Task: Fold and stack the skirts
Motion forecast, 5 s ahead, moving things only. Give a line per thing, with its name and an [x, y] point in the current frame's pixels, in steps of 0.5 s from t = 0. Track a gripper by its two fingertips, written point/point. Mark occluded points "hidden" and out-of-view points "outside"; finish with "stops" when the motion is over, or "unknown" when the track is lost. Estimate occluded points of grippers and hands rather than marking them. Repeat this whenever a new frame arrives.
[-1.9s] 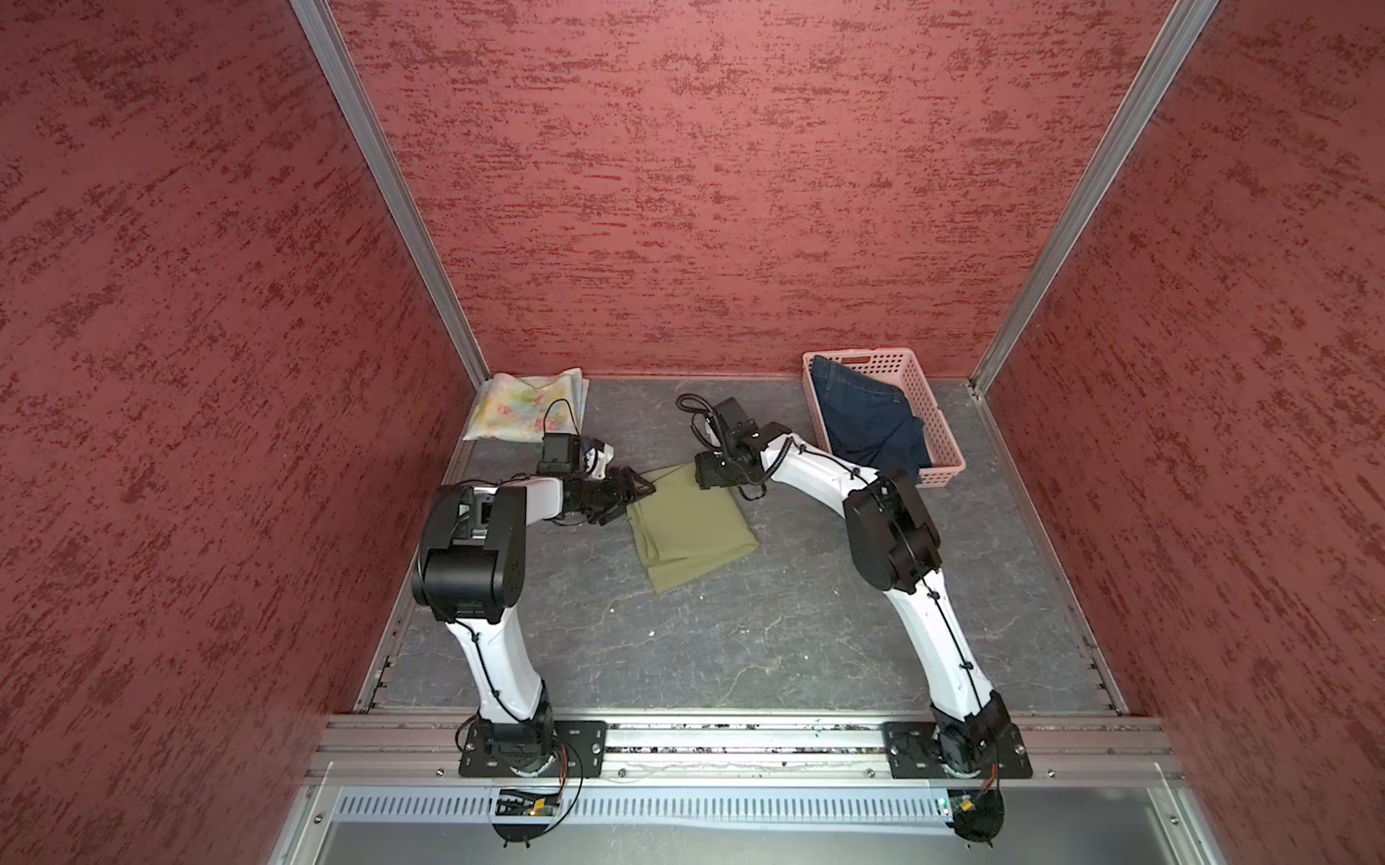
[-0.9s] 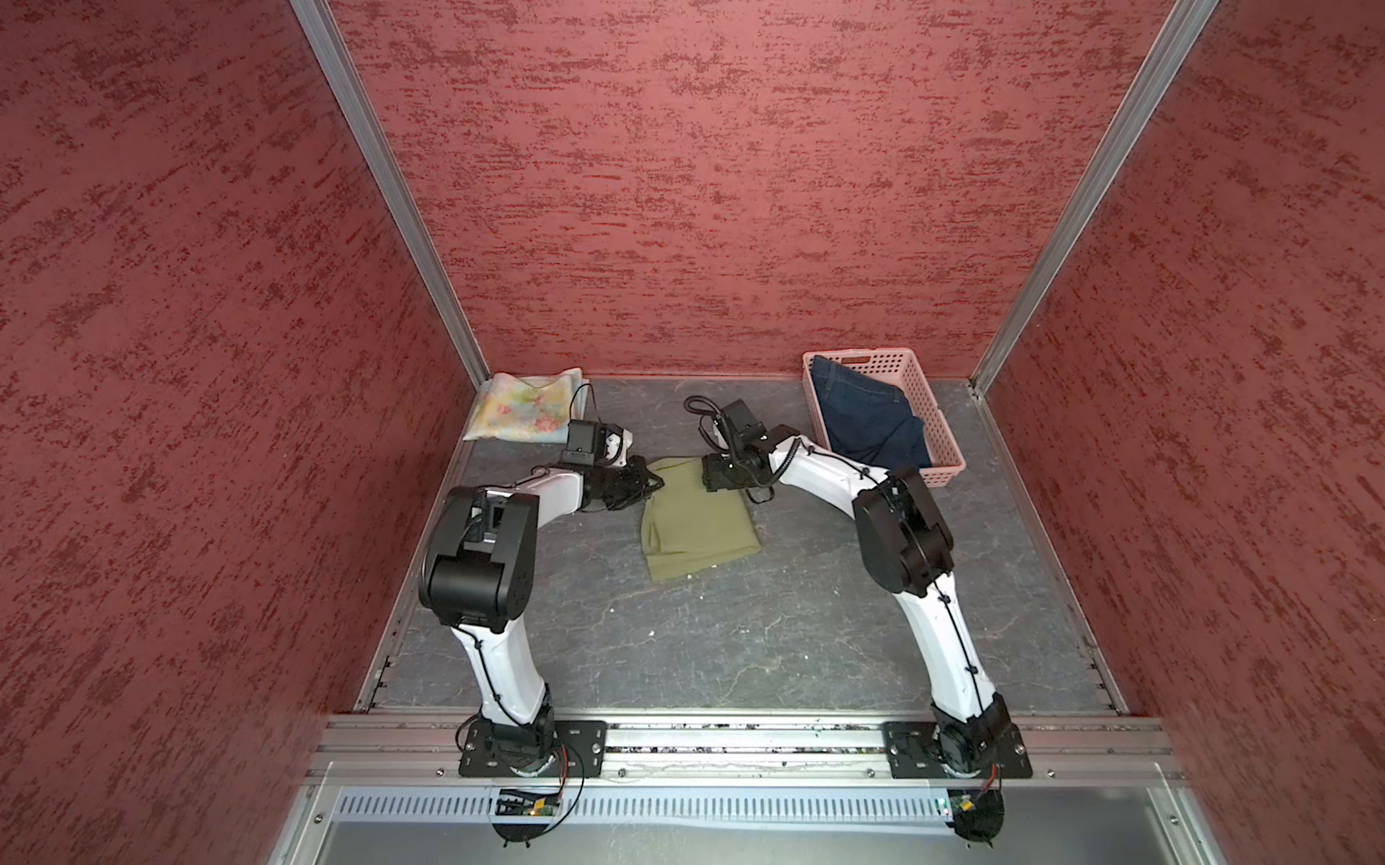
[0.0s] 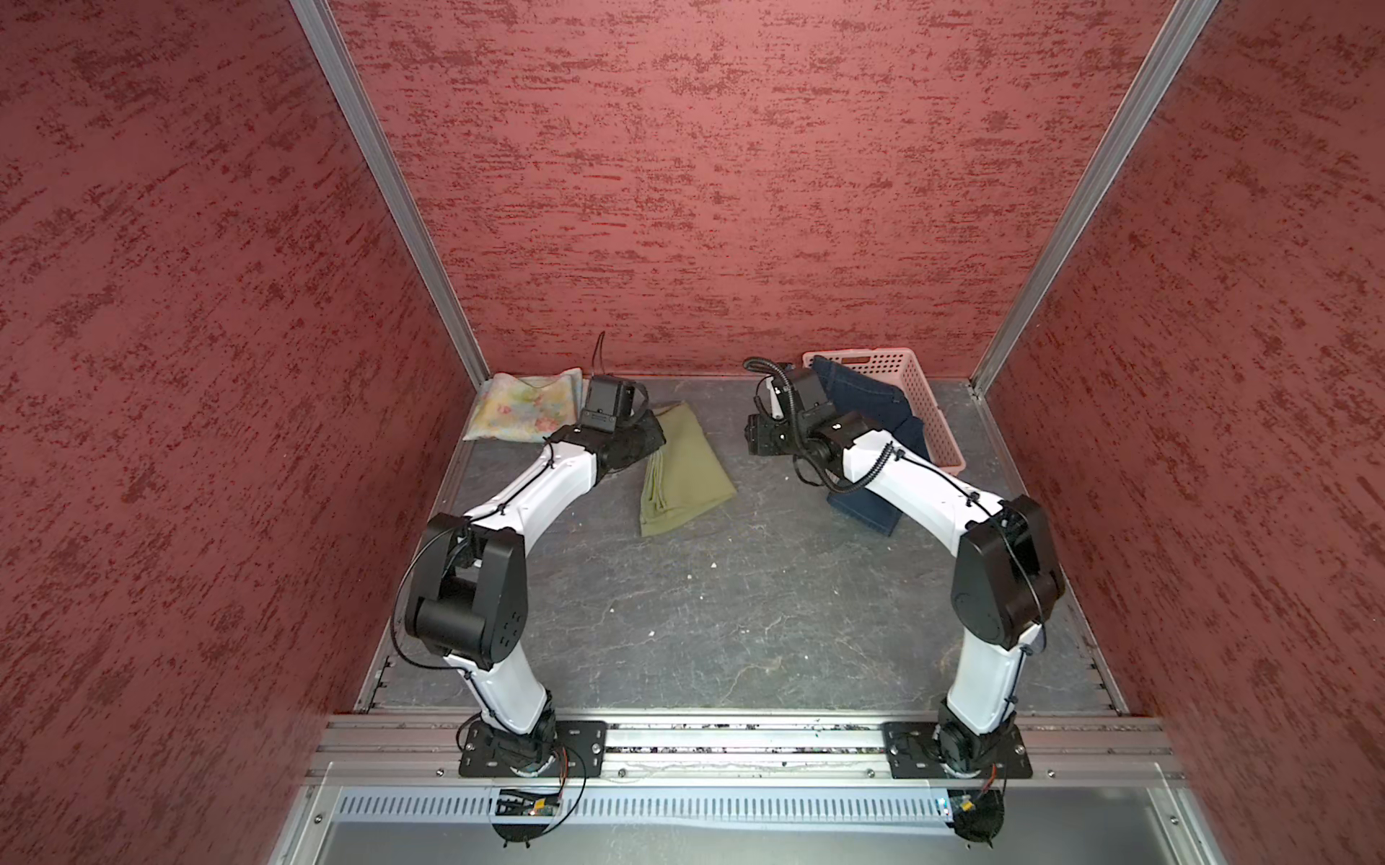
olive green skirt: [684, 474] [632, 416] [584, 379] [540, 385] [531, 398] stops
robot's left gripper: [653, 435]/[656, 434] [604, 386]/[606, 384] [576, 342]/[578, 340] [512, 353]/[513, 351] [498, 387]/[500, 382] [471, 427]/[500, 390] [508, 410]/[553, 384] [667, 436]/[713, 445] [704, 473]/[746, 490] [693, 462]/[736, 477] [670, 478]/[714, 487]
robot's right gripper: [749, 431]/[780, 430] [743, 436]/[773, 433] [726, 441]/[755, 433] [722, 441]/[751, 433] [722, 445]/[751, 437] [724, 441]/[755, 432] [762, 424]/[802, 423] [876, 421]/[914, 438] [894, 430]/[921, 446] [920, 360]/[920, 360] [907, 365]/[932, 377]

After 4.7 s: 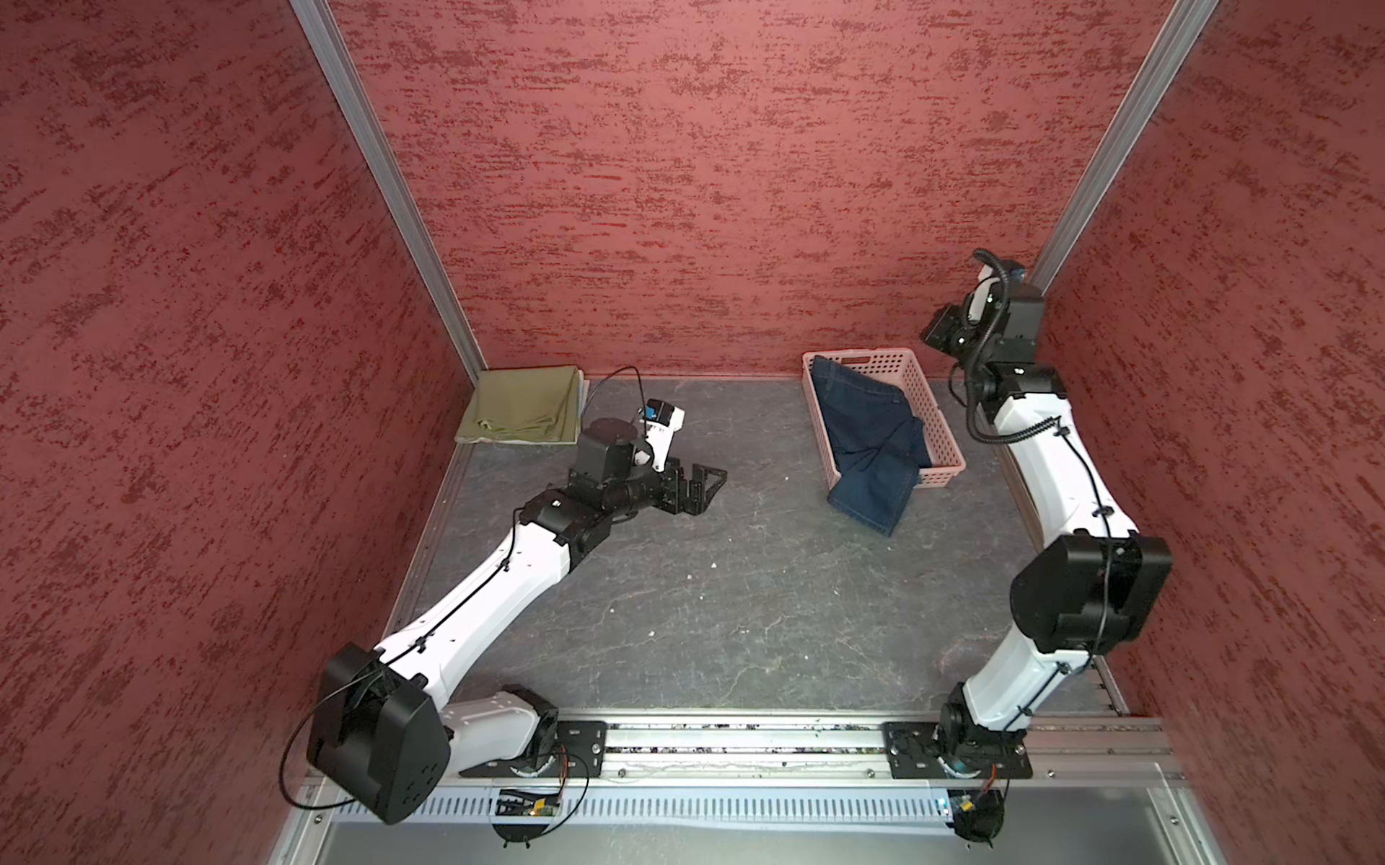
blue denim skirt: [870, 443] [870, 443] [870, 445] [872, 439] [854, 405] [811, 402] [690, 538] stops
robot's left gripper: [681, 463]/[725, 476] [669, 485]/[713, 492] [672, 488]/[715, 493] [673, 488]/[716, 494] [669, 487]/[712, 491] [592, 464]/[637, 452] [550, 489]/[596, 466] [575, 533]/[621, 511] [580, 558]/[627, 537] [594, 489]/[642, 472] [612, 482]/[658, 473]
robot's right gripper: [938, 313]/[938, 314] [893, 420]/[923, 434] [884, 446]/[916, 460] [892, 436]/[894, 436] [919, 333]/[921, 333] [836, 238]/[838, 238] [785, 464]/[827, 465] [778, 462]/[820, 464] [791, 529]/[832, 531] [812, 562]/[813, 562] [808, 559]/[824, 559]

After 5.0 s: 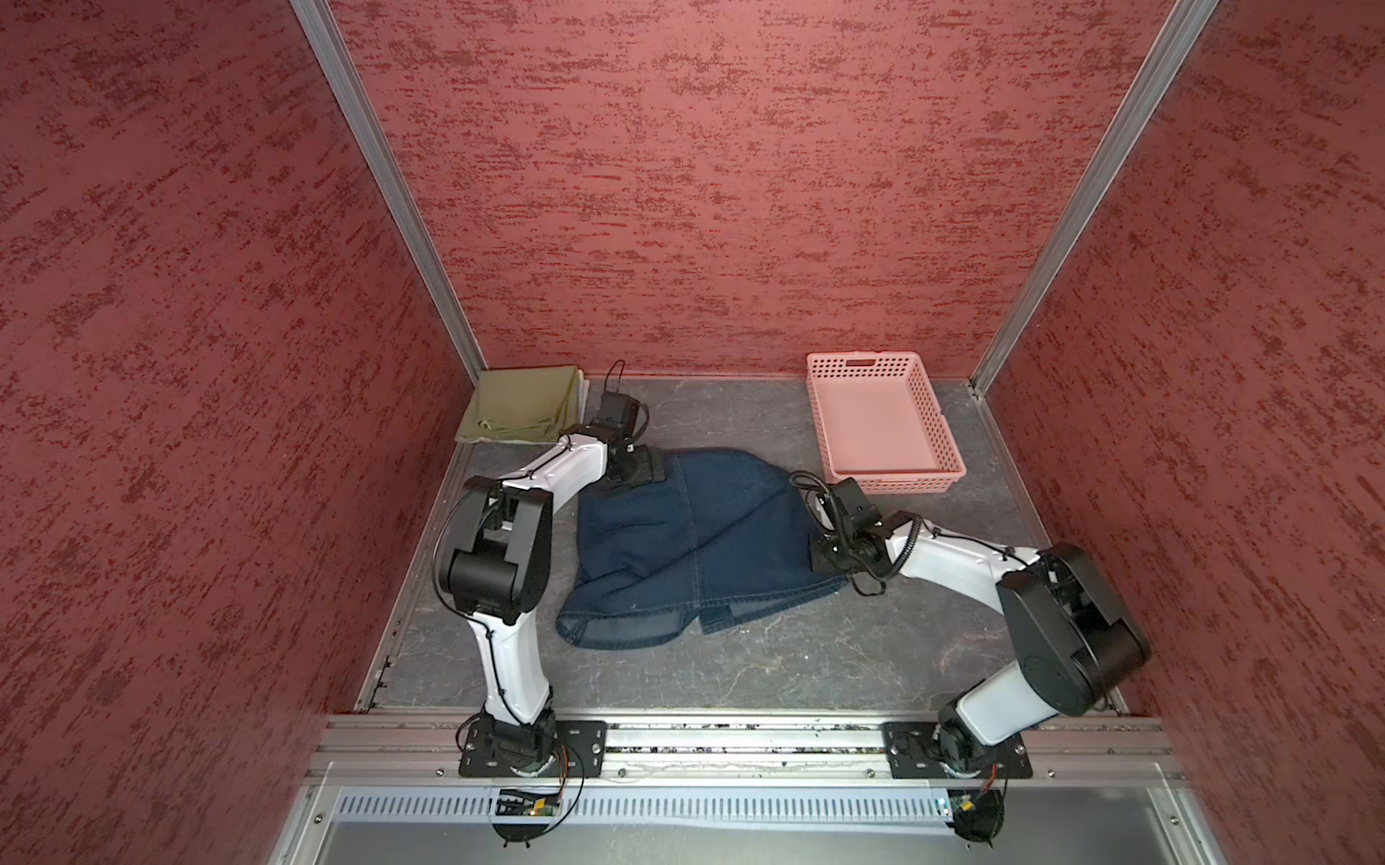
blue denim skirt: [695, 543] [692, 554] [692, 593] [682, 582] [737, 498] [764, 469] [755, 503] [755, 504] [734, 435] [703, 470] [692, 498]
robot's left gripper: [612, 481]/[658, 473] [623, 512]/[624, 512] [598, 554]/[625, 538] [608, 445]/[650, 427] [581, 408]/[620, 386] [559, 430]/[597, 404] [629, 423]/[668, 406] [699, 420]/[739, 420] [697, 386]/[699, 386] [616, 462]/[639, 445] [596, 442]/[637, 420]
robot's right gripper: [808, 559]/[824, 559] [803, 555]/[839, 555] [812, 560]/[838, 561] [805, 516]/[806, 516] [773, 340]/[775, 339] [734, 492]/[735, 491] [745, 569]/[747, 569] [757, 570]/[758, 570] [801, 452]/[803, 451] [814, 433]/[815, 432] [787, 492]/[788, 491]

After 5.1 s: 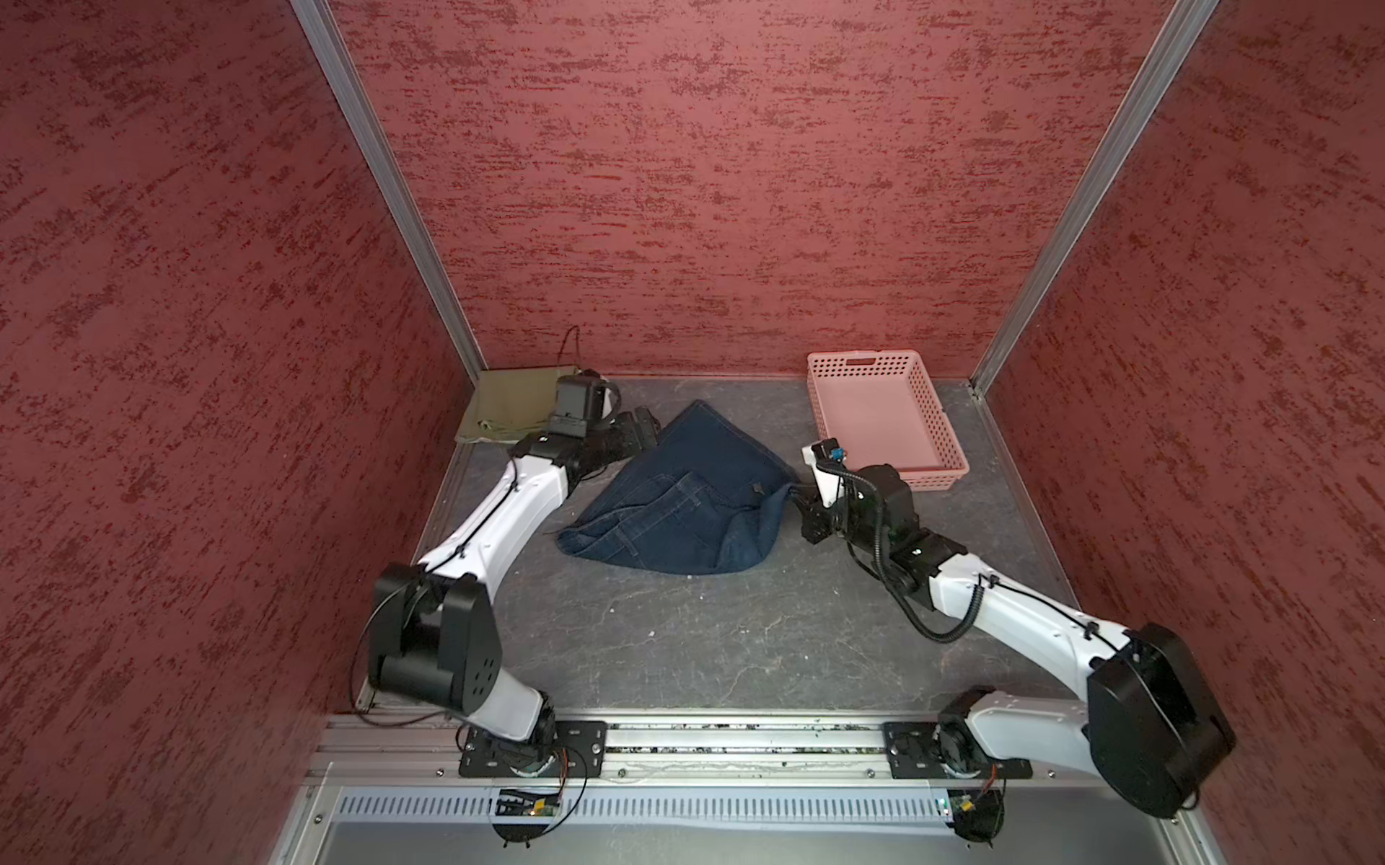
blue denim skirt: [690, 502] [690, 502] [685, 473] [680, 445] [677, 415] [676, 380] [675, 346] [673, 480] [666, 520] [676, 552] [679, 560]
robot's left gripper: [616, 444]/[659, 427] [667, 489]/[709, 486] [685, 477]/[713, 477] [693, 463]/[694, 463] [561, 340]/[562, 339] [564, 322]/[565, 322] [563, 313]/[564, 313] [592, 563]/[593, 562] [575, 569]/[576, 568] [538, 587]/[569, 557] [569, 573]/[605, 548]
robot's right gripper: [787, 490]/[789, 490] [792, 498]/[793, 498] [793, 498]/[794, 498] [798, 485]/[800, 484] [828, 378]/[830, 377] [824, 303]/[826, 302] [819, 277]/[821, 276] [789, 549]/[791, 548] [792, 532]/[795, 530] [774, 513]/[812, 497] [752, 523]/[789, 517]

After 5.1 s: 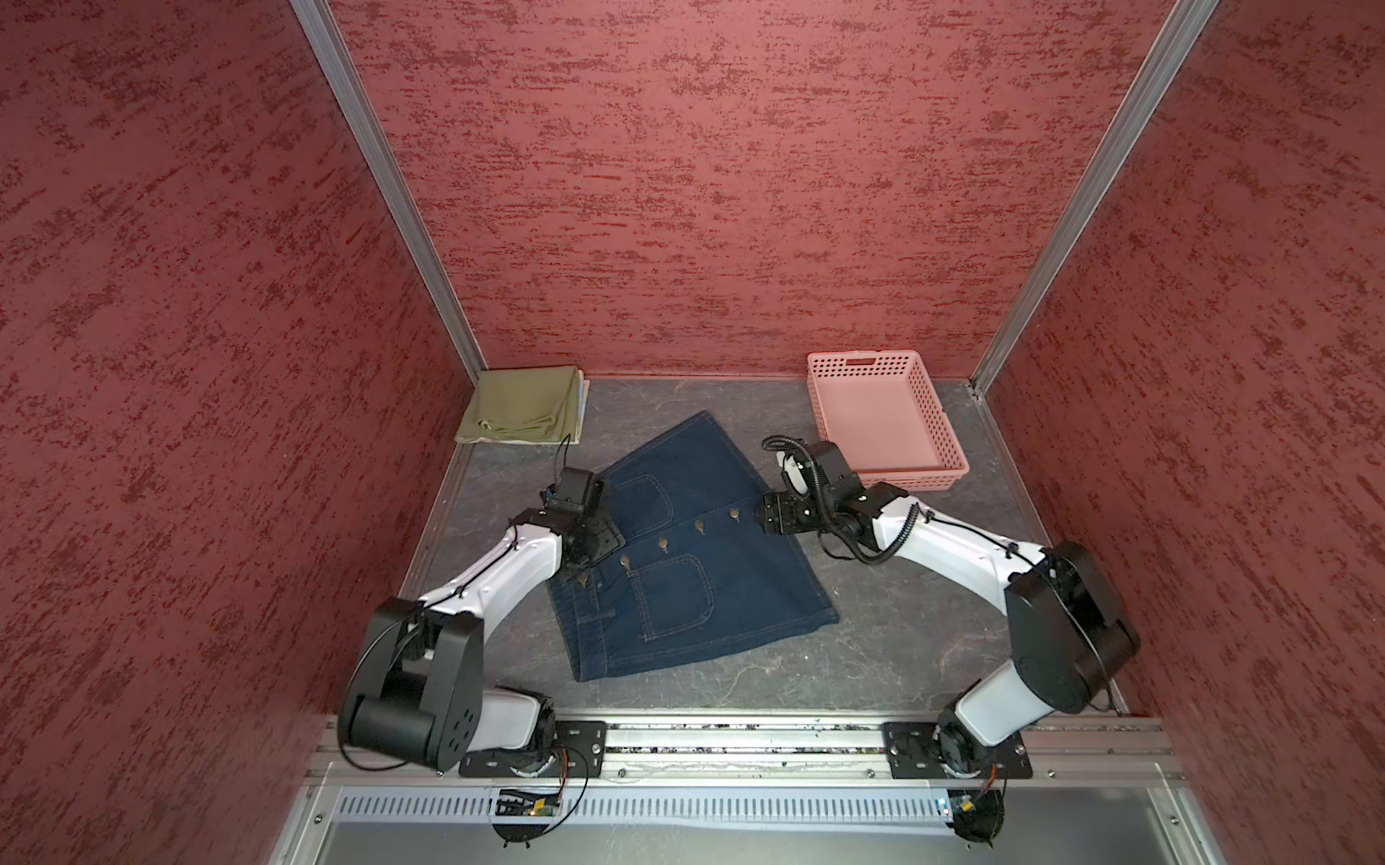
blue denim skirt: [679, 560] [684, 552] [688, 544] [692, 536] [692, 536] [693, 536] [695, 535] [697, 531] [696, 515] [695, 499] [695, 491]
robot's left gripper: [578, 564]/[613, 540] [617, 521]/[650, 502] [641, 491]/[674, 474] [548, 475]/[577, 451] [559, 483]/[577, 464] [570, 472]/[578, 463] [577, 462]/[580, 459] [582, 460]/[584, 458] [582, 450]/[582, 449] [573, 421]/[573, 421] [570, 444]/[570, 444]
robot's right gripper: [756, 513]/[793, 509] [769, 497]/[806, 497] [764, 457]/[802, 459] [742, 427]/[776, 430] [745, 408]/[778, 412] [741, 396]/[770, 402] [748, 396]/[770, 405] [750, 400]/[764, 406] [757, 398]/[758, 398] [771, 352]/[773, 352] [793, 396]/[795, 397]

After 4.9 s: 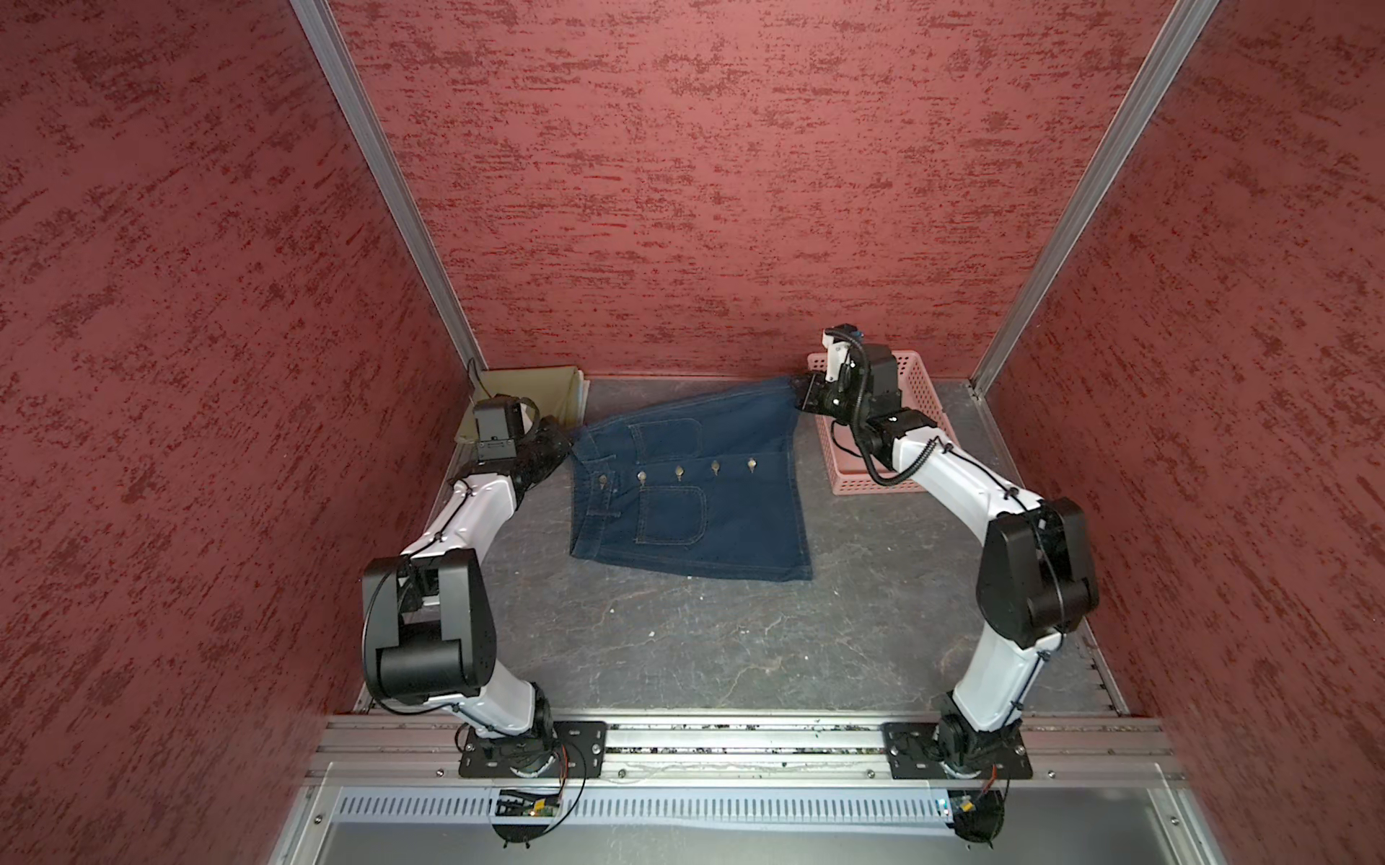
robot's left gripper: [570, 436]/[570, 435] [572, 479]/[572, 478] [573, 510]/[574, 509] [565, 545]/[581, 521] [571, 533]/[581, 513] [581, 537]/[586, 526] [582, 520]/[582, 520] [581, 539]/[593, 521] [592, 546]/[603, 528] [592, 539]/[601, 520] [591, 535]/[599, 517]
robot's right gripper: [791, 378]/[793, 378] [797, 464]/[799, 464] [805, 514]/[807, 515] [800, 525]/[802, 526] [798, 523]/[799, 523] [795, 522]/[797, 522] [793, 513]/[795, 513] stops

